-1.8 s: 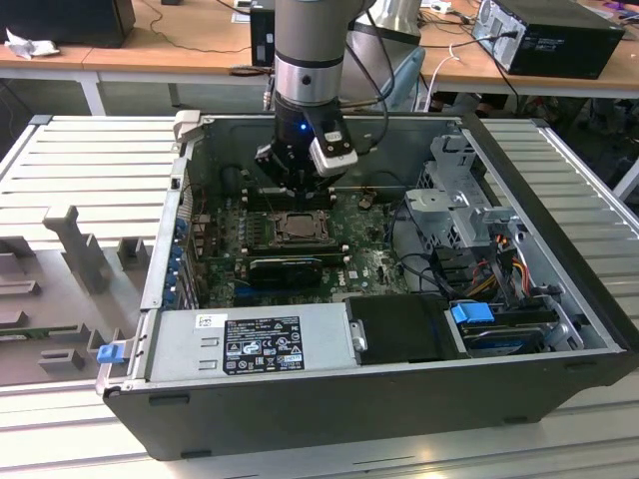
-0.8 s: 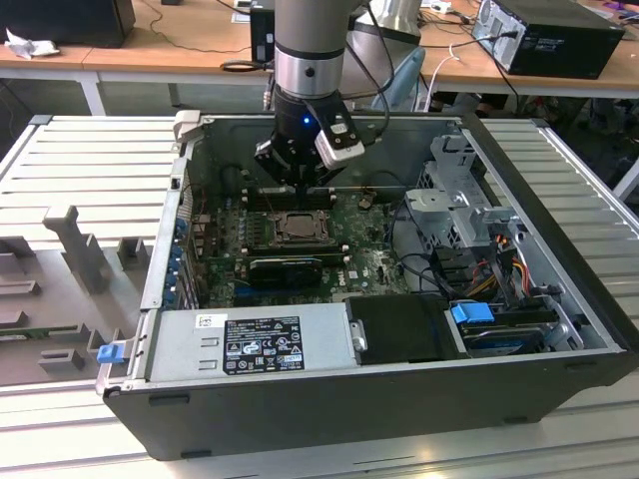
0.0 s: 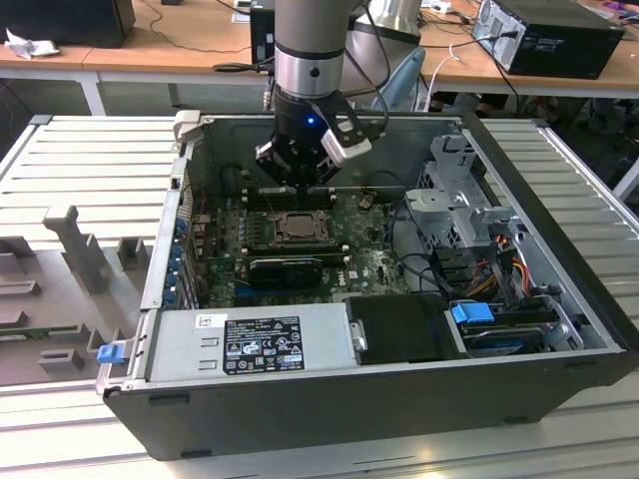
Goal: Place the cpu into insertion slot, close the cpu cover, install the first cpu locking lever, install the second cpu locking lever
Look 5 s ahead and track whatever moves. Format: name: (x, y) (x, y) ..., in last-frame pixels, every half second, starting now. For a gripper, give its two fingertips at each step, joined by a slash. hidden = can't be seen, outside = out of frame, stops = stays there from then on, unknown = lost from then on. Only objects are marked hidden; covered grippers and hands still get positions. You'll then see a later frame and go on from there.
gripper: (300, 207)/(300, 207) (299, 207)/(298, 207) (293, 207)/(292, 207) (287, 207)/(286, 208) (284, 208)/(284, 208) (282, 208)/(282, 208) (276, 208)/(276, 208) (265, 205)/(265, 205) (256, 202)/(255, 202) (251, 198)/(250, 198) (250, 192)/(250, 192)

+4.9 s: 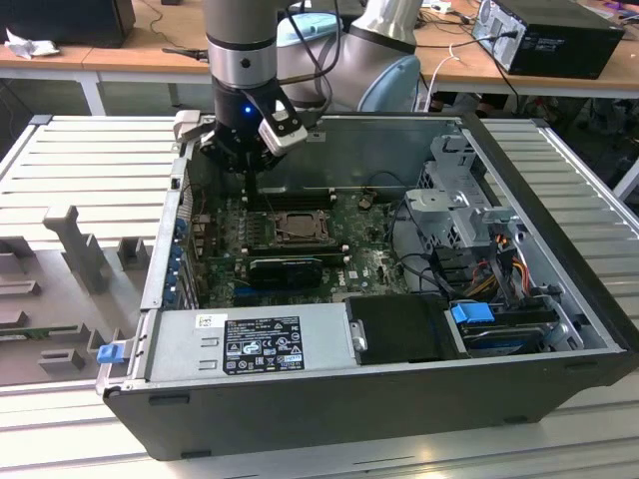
metal CPU locking lever: (267, 199) (267, 199) (270, 198) (275, 197) (280, 198) (285, 200) (290, 201) (295, 203) stops
gripper: (251, 193)/(250, 193) (251, 189)/(250, 190) (257, 189)/(256, 189) (269, 189)/(269, 189) (290, 189)/(290, 189) (296, 186)/(296, 186) (296, 186)/(296, 186) (297, 191)/(296, 191) (298, 194)/(298, 194) (301, 197)/(300, 197) (303, 198)/(303, 198)

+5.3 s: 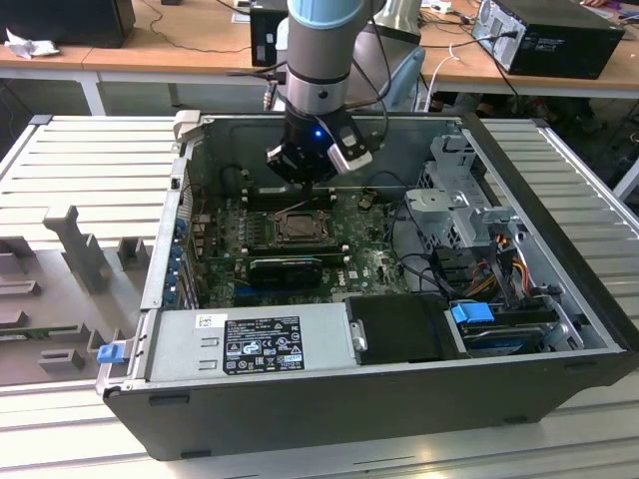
gripper: (305, 200)/(305, 200) (306, 201)/(306, 201) (307, 202)/(307, 202) (308, 204)/(307, 204) stops

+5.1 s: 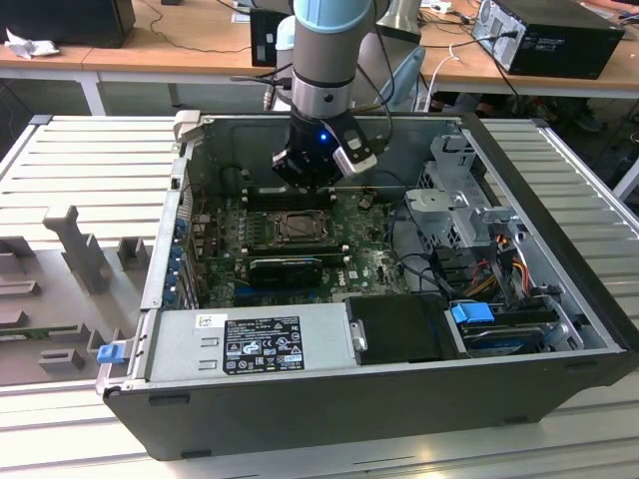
gripper: (309, 206)/(309, 206) (309, 205)/(309, 205) (310, 206)/(309, 206) (310, 207)/(309, 207) (310, 210)/(310, 210) (311, 204)/(310, 204) (312, 202)/(312, 202) (313, 205)/(313, 205) (314, 213)/(314, 213) (314, 218)/(314, 218) (315, 222)/(314, 222)

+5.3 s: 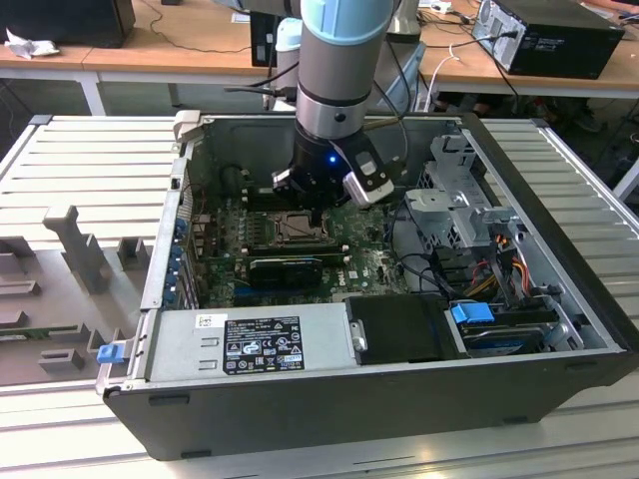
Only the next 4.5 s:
gripper: (314, 225)/(314, 225) (312, 230)/(311, 230) (310, 234)/(309, 234) (308, 231)/(307, 231) (306, 231)/(306, 231) (299, 234)/(298, 234) (294, 238)/(293, 238) (288, 240)/(287, 240) (282, 241)/(282, 241) (279, 245)/(279, 245)

